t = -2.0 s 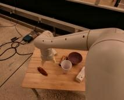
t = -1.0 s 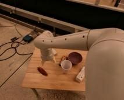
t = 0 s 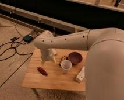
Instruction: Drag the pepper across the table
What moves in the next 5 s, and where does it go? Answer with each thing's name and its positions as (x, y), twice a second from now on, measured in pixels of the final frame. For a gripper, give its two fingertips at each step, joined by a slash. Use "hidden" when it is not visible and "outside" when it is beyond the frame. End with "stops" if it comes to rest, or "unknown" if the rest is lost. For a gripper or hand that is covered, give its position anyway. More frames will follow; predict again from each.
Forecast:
robot's right gripper: (43, 66)/(55, 65) (43, 66)/(55, 65) (43, 66)/(55, 65) (43, 66)/(55, 64) (43, 66)/(55, 64) (43, 66)/(55, 64) (43, 66)/(55, 64) (42, 65)/(53, 62) (38, 64)/(49, 59) (38, 64)/(48, 59) (36, 66)/(45, 61)

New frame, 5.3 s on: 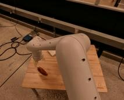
dark red pepper: (42, 71) (42, 71) (42, 71) (42, 71) (42, 71) (42, 71) (42, 72) (42, 72) (41, 73) (39, 73) (36, 72)
robot's right gripper: (35, 67)/(44, 61) (34, 68)/(43, 63) (33, 69)/(42, 64) (33, 71)/(42, 65) (34, 72)/(43, 66) (33, 75)/(42, 68) (33, 74)/(42, 69) (34, 74)/(42, 68) (36, 72)/(40, 70) (37, 71)/(37, 70) (34, 69)/(34, 68)

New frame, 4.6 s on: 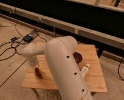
dark red pepper: (39, 73) (35, 72) (33, 71) (30, 70) (27, 69) (24, 69) hidden hidden hidden hidden (30, 97)
robot's right gripper: (36, 70)/(37, 70) (33, 69)/(33, 68) (30, 68)/(30, 68) (27, 68)/(27, 68) (24, 67)/(25, 67) (21, 67)/(21, 66) (18, 67)/(18, 66) (14, 68)/(17, 65) (10, 71)/(19, 63) stops

